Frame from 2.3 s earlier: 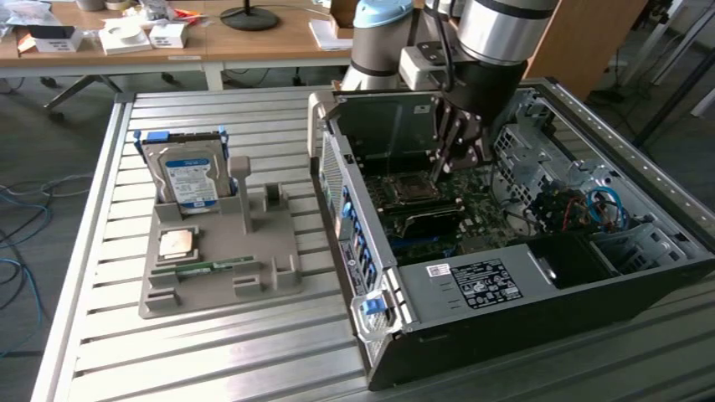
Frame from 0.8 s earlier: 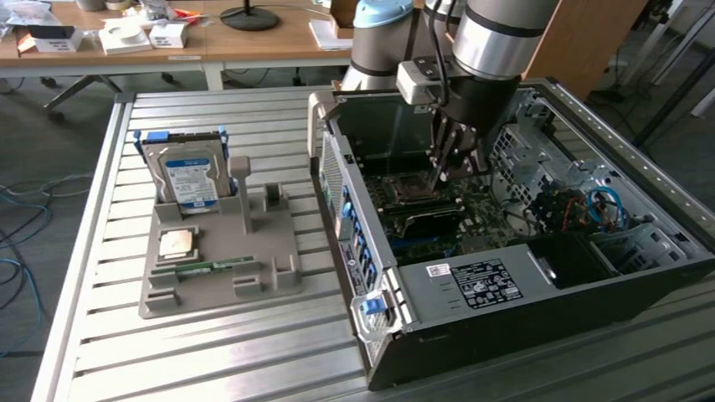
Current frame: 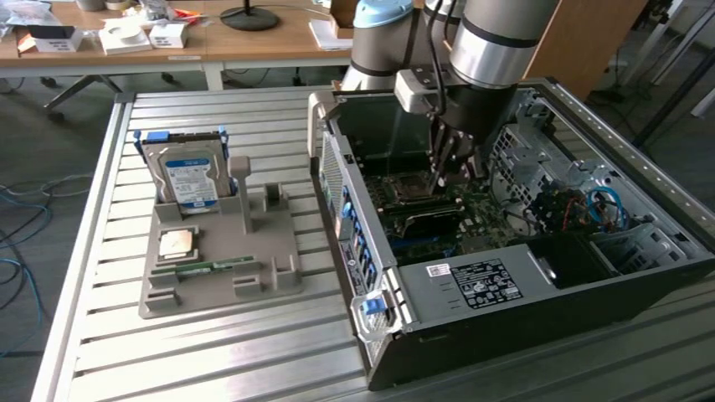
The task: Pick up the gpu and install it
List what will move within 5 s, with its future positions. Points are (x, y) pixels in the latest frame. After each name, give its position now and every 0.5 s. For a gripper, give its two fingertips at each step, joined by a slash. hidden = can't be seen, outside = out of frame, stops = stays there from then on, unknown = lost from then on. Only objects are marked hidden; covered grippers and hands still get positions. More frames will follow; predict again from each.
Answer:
gripper: (437, 190)/(437, 191) (436, 193)/(436, 194) (435, 196)/(435, 196) (435, 197)/(435, 197) (432, 197)/(432, 198) (425, 199)/(425, 199) stops

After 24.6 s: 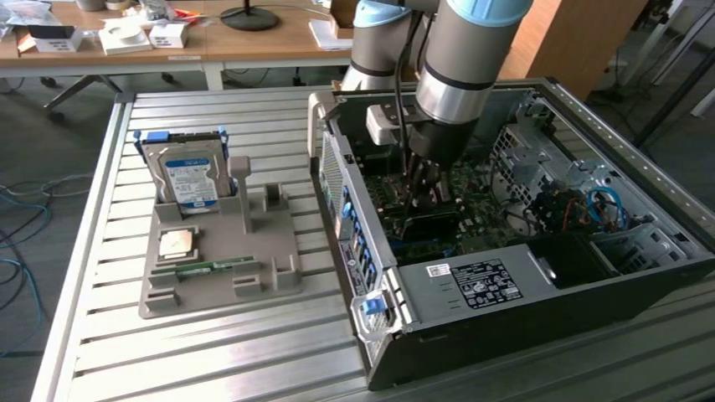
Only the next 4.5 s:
gripper: (413, 208)/(413, 208) (415, 204)/(415, 204) (416, 200)/(416, 200) (417, 196)/(417, 196) stops

